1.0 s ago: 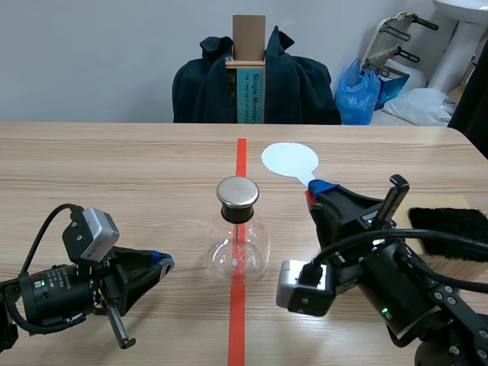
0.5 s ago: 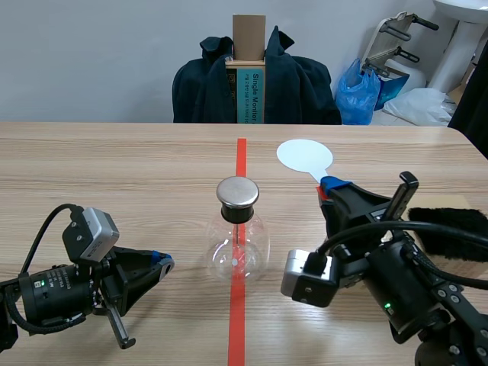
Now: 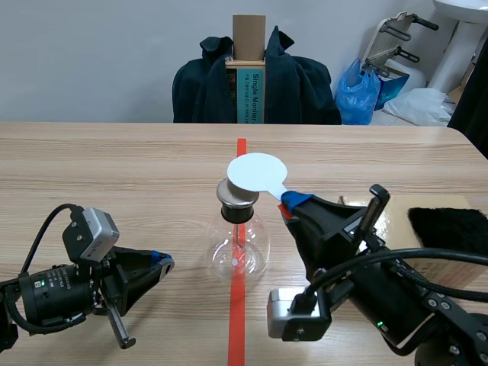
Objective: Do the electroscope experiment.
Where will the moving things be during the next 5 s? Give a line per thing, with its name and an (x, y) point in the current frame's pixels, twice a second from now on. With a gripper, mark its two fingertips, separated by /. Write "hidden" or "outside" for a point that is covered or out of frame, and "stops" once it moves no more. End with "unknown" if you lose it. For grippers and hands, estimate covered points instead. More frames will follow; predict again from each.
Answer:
white round paddle with red-taped handle: (262, 181) (254, 186) (257, 185) (294, 167) (305, 165) (269, 181) (245, 192) (274, 177) (308, 163) (348, 174) (376, 221)
robot's right gripper: (286, 200)/(286, 199) (276, 206)/(276, 205) (282, 202)/(282, 201) (315, 186)/(315, 185) (323, 183)/(324, 182) (287, 199)/(288, 198) (266, 215)/(266, 214) (286, 200)/(286, 199) (327, 175)/(328, 174) (365, 192)/(366, 191) (396, 242)/(397, 241)

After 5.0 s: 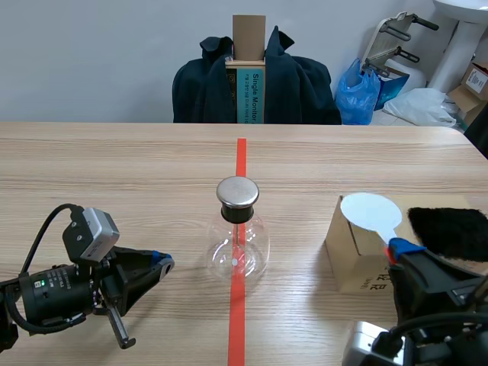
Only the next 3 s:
white round paddle with red-taped handle: (376, 221) (390, 234) (398, 243) stops
robot's left gripper: (171, 262)/(171, 262) (171, 263)/(171, 263) (171, 263)/(171, 263) (143, 260)/(171, 314) (104, 269)/(138, 351) (97, 271)/(135, 353) (97, 271)/(135, 353)
robot's right gripper: (396, 242)/(397, 241) (404, 269)/(404, 268) (405, 288)/(432, 244) (415, 303)/(460, 247) (435, 351)/outside (430, 205)/outside (448, 139)/outside

